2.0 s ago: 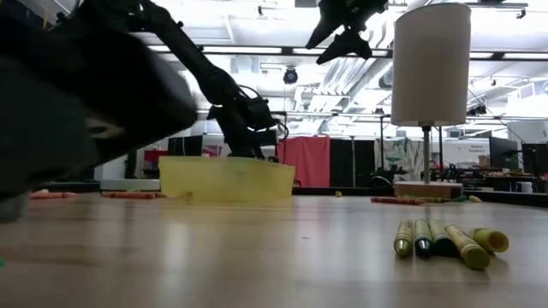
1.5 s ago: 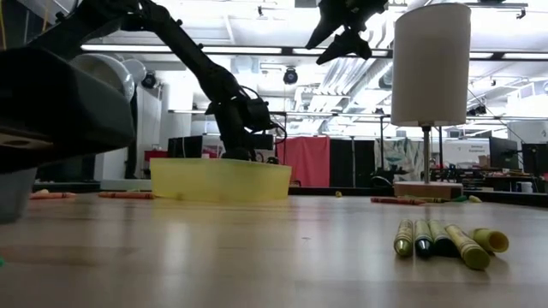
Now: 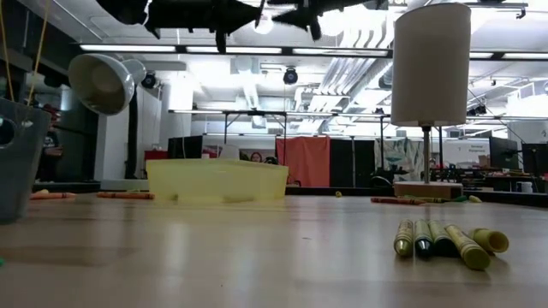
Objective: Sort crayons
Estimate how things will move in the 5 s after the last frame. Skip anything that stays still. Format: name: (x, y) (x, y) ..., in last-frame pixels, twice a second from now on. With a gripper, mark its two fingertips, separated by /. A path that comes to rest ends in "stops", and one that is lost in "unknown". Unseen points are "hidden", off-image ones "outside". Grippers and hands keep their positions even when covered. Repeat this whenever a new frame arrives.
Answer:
robot's left gripper: (260, 14)/(260, 14) (267, 4)/(267, 4) (267, 5)/(267, 5) (257, 24)/(257, 18) (244, 40)/(247, 30) (244, 39)/(246, 28) (244, 39)/(246, 28) (244, 40)/(246, 29) (238, 44)/(241, 34) outside outside
robot's right gripper: (268, 2)/(272, 17) outside/(265, 9) outside (290, 5)/(290, 6) outside outside outside outside outside (300, 94)/(300, 95) (272, 153)/(272, 153)

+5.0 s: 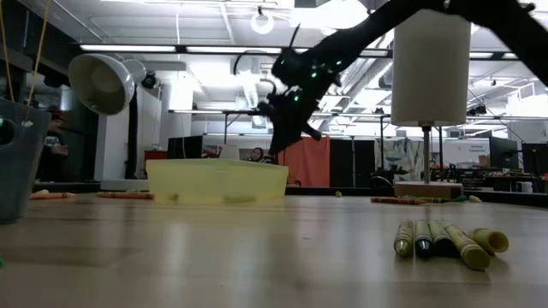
translucent yellow tub: (217, 181) (237, 181) (255, 182) (263, 182) stops
yellow crayon: (239, 199) (246, 199) (254, 199) (260, 199) stops
robot's left gripper: outside outside outside outside (200, 36)/(198, 21) (144, 142)/(141, 138) (141, 192)/(135, 193) (154, 181)/(149, 182) (158, 189)/(156, 190) (143, 202)/(142, 202) (143, 179)/(147, 179)
robot's right gripper: (272, 153)/(272, 153) (289, 168)/(289, 168) (327, 165)/(327, 165) (341, 135)/(341, 135) (345, 87)/(345, 87) (342, 92)/(342, 92) stops

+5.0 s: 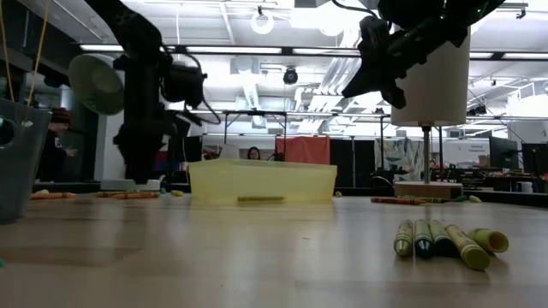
orange crayon: (135, 196) (138, 192) (179, 130) (221, 68) (268, 48) (278, 44) (293, 38) (335, 11) hidden hidden hidden
robot's left gripper: (140, 182)/(144, 182) (123, 202)/(126, 203) (153, 162)/(153, 162) (215, 70)/(215, 70) (272, 51)/(272, 51) (279, 45)/(279, 45) (278, 46)/(278, 44) (245, 61)/(246, 50) (241, 66)/(243, 57) stops
robot's right gripper: (344, 96)/(344, 96) (344, 96)/(344, 96) (344, 96)/(344, 96) (324, 67)/(324, 67) (289, 28)/(290, 45) (272, 29)/(276, 44) (276, 38)/(276, 38) (334, 17)/(334, 18) outside outside outside

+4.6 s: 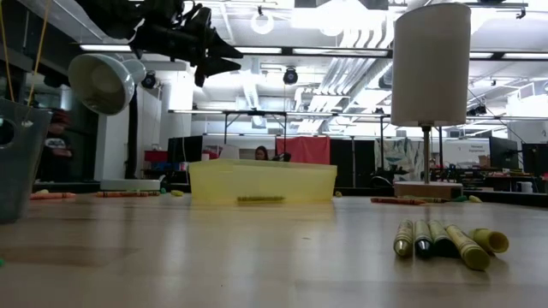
red crayon: (397, 201) (397, 201) (397, 201) (397, 201) (397, 201) (397, 201) (397, 201) (413, 201) (345, 110) (290, 37) (288, 35)
robot's left gripper: (241, 67)/(243, 57) (241, 66)/(243, 57) (241, 66)/(243, 56) (242, 62)/(244, 53) (239, 15)/(236, 0) outside outside outside (229, 7)/outside (244, 36)/(244, 24) (253, 27)/(252, 14)
robot's right gripper: outside outside outside outside/(504, 16) (388, 136)/(397, 138) (396, 186)/(404, 186) (391, 202)/(401, 199) (421, 204)/(422, 204) (349, 110)/(349, 110) (287, 36)/(287, 36) (286, 34)/(286, 34)

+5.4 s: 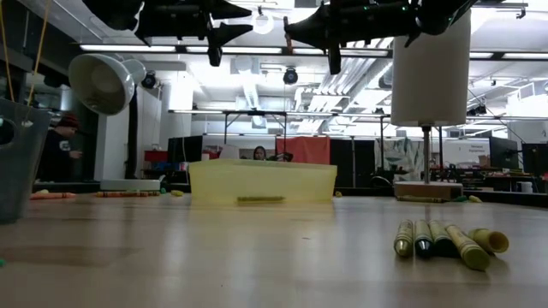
red crayon: (288, 34) (289, 14) hidden hidden hidden hidden hidden hidden hidden hidden hidden
robot's left gripper: (253, 26)/(252, 15) (249, 31)/(248, 20) (240, 42)/(240, 33) (239, 43)/(239, 34) (239, 43)/(239, 34) (239, 43)/(240, 34) (238, 40)/(238, 31) (232, 27)/(232, 17) (230, 18)/(229, 7) stops
robot's right gripper: (285, 34)/(285, 34) (291, 16)/(291, 16) outside outside outside outside outside outside/(405, 14) (366, 85)/(375, 94) (408, 164)/(422, 167) (428, 184)/(444, 184)

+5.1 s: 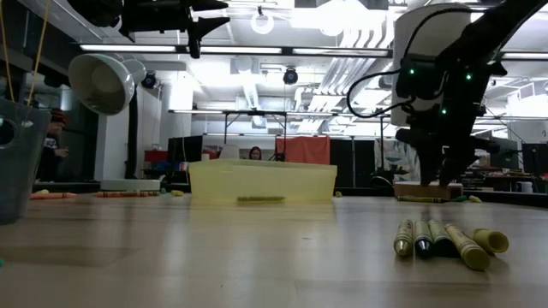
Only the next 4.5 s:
yellow crayon: (420, 199) (420, 199) (423, 200) (359, 129) (302, 62) (261, 48) (263, 160) (269, 195) stops
robot's left gripper: (230, 19)/(229, 8) (230, 19)/(229, 8) (230, 19)/(229, 8) (229, 17)/(228, 6) (227, 5)/outside outside outside stops
robot's right gripper: (424, 186)/(440, 186) (422, 205)/(436, 204) (438, 208)/(440, 209) (381, 152)/(381, 152) (304, 62)/(304, 62) (267, 60)/(267, 60) (269, 163)/(269, 163) (280, 191)/(280, 191) (279, 168)/(289, 171) (309, 177)/(310, 177)

